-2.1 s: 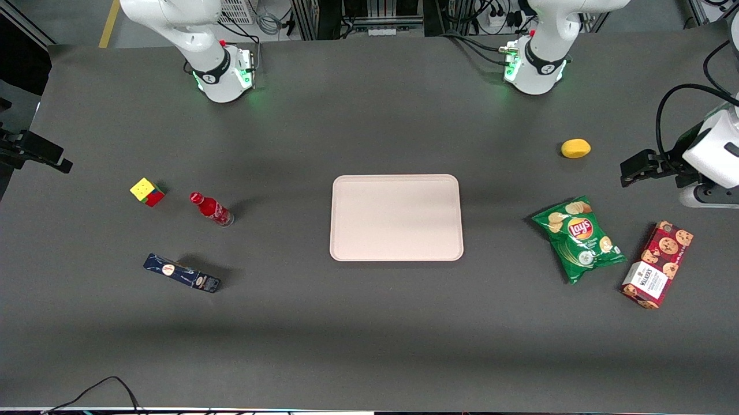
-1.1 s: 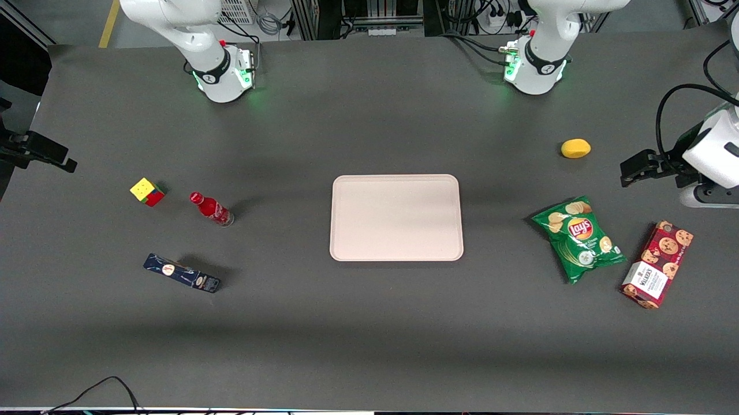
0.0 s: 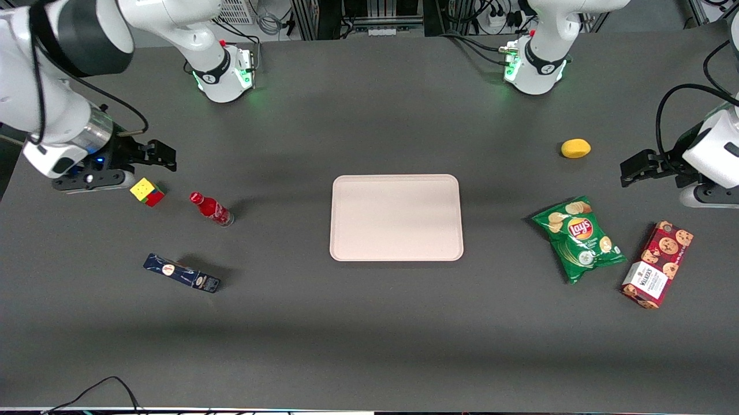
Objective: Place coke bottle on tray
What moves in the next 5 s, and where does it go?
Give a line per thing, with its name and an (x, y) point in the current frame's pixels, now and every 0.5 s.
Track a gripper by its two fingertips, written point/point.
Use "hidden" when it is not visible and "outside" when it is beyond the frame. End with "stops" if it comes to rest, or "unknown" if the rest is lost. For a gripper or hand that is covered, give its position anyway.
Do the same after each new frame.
gripper: (134, 172)/(173, 168) (159, 183)/(193, 176) (167, 192)/(200, 185) (181, 201)/(213, 195) (192, 200)/(223, 194) (191, 200)/(222, 194) (191, 202)/(222, 196) (191, 204)/(222, 197) (192, 205)/(219, 199) (198, 205)/(214, 201) (191, 202)/(208, 199)

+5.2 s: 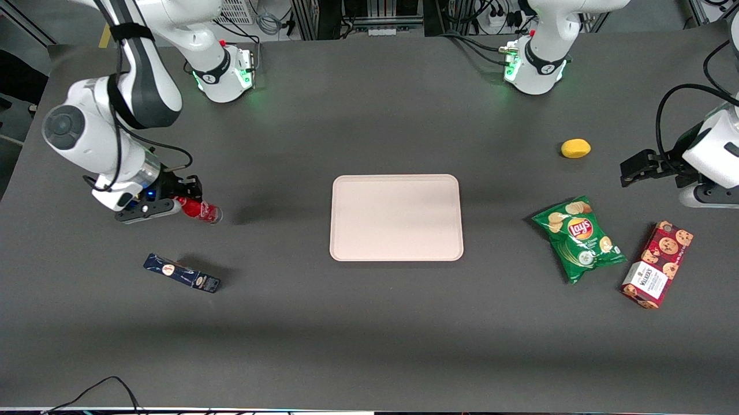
red coke bottle: (199, 210) (176, 203) (221, 193) (292, 182) (332, 199) (342, 212) stops
gripper: (181, 204)/(199, 200) (152, 196)/(172, 191) (198, 186)/(219, 182) (278, 166)/(299, 165) (321, 187)/(340, 186) (332, 207)/(350, 207) (335, 208)/(352, 208) (335, 209)/(352, 209) (329, 209)/(356, 209) (326, 209)/(359, 209) (312, 206)/(348, 204)

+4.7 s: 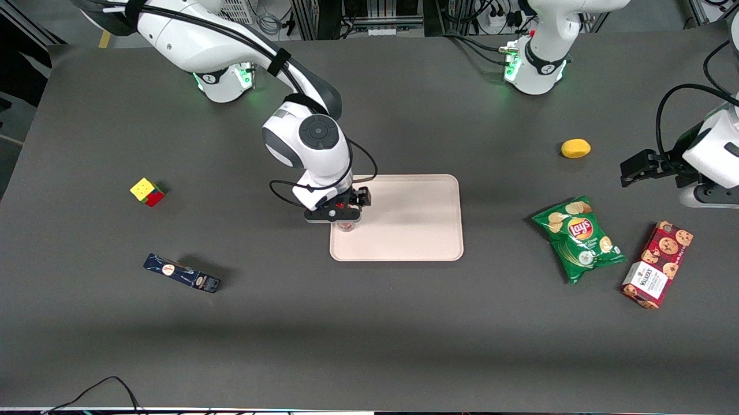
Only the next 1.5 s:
gripper: (327, 210)/(360, 210) (292, 199)/(332, 195) (179, 176)/(227, 171) (118, 180)/(165, 178)

